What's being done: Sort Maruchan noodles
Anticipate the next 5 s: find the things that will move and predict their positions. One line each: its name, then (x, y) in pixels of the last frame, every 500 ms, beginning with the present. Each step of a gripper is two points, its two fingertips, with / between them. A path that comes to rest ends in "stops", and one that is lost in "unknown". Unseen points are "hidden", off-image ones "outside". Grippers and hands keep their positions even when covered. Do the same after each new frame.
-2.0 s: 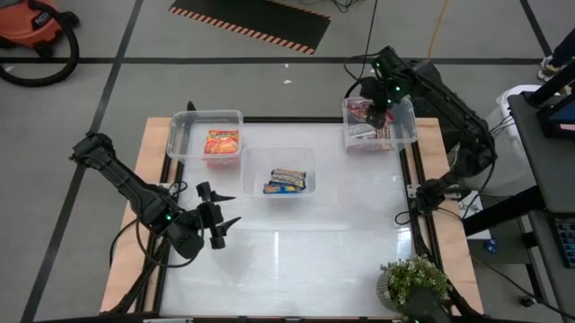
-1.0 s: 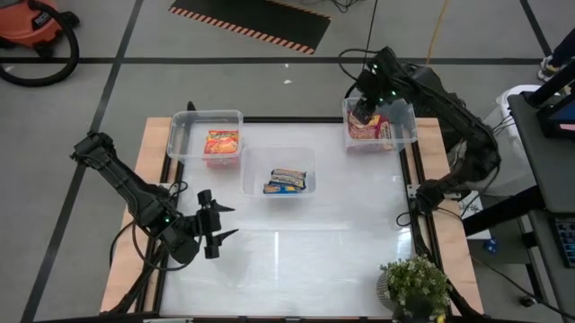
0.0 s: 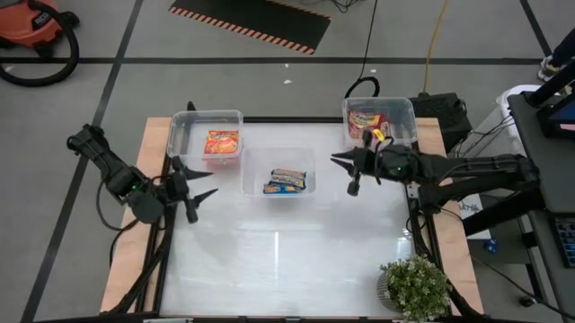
robot's left gripper: (214, 173)/(219, 189) (220, 190)/(221, 195) (216, 186)/(216, 191) (220, 192)/(221, 197) (228, 196)/(228, 200) (231, 193)/(231, 193) (232, 190)/(232, 190) (234, 187)/(234, 187) stops
robot's right gripper: (330, 157)/(331, 155) (333, 176)/(333, 176) (348, 176)/(348, 176) (354, 175)/(354, 175) (355, 176)/(355, 176) (360, 176)/(360, 176) (363, 180)/(363, 180) (365, 182)/(365, 182) (361, 181)/(361, 181) (362, 192)/(362, 192) (360, 190)/(360, 190)

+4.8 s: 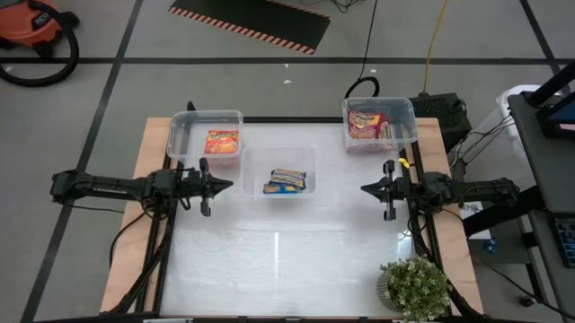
robot's left gripper: (233, 185)/(233, 185) (233, 184)/(233, 184) (232, 190)/(232, 190) (225, 188)/(225, 188) (226, 191)/(226, 191) stops

